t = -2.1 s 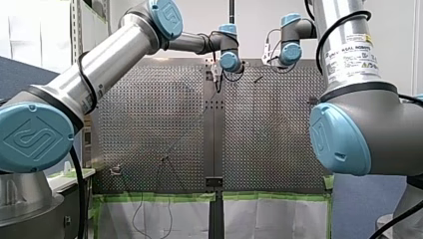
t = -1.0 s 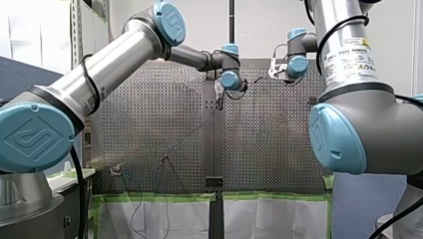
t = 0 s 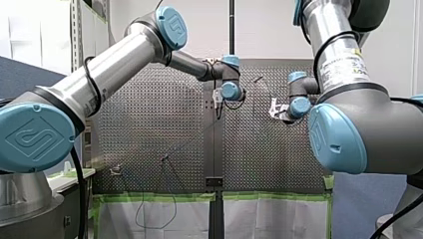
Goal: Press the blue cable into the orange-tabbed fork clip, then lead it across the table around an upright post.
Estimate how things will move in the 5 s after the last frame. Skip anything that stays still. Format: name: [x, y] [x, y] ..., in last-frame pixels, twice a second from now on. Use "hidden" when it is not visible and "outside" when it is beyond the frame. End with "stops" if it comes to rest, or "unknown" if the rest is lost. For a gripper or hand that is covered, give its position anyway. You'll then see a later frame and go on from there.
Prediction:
blue cable: [188, 141] [192, 139] [195, 137] [200, 133] [205, 131] [209, 129] [212, 128] [213, 130] stops
robot's left gripper: [242, 95] [241, 96] [241, 96] [240, 96] [240, 97] [240, 97] [240, 97] [241, 98] [244, 89] [251, 90] [253, 75]
robot's right gripper: [288, 118] [296, 127] [297, 139] [299, 151] [309, 167] [317, 190] stops

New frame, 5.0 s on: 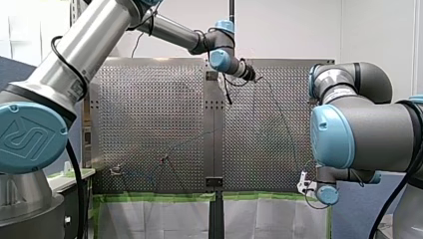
robot's left gripper: [253, 75] [252, 60] [259, 69] [257, 70] [250, 75] [243, 77] [240, 77] [240, 76] [230, 67] [219, 57] [215, 45]

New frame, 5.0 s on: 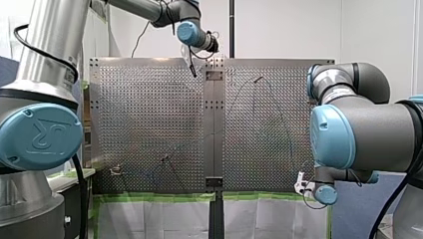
robot's left gripper: [215, 45] [210, 34] [208, 34] [208, 51] [206, 63] [204, 73] [200, 88] [194, 104] [186, 119] [178, 139] [178, 140]

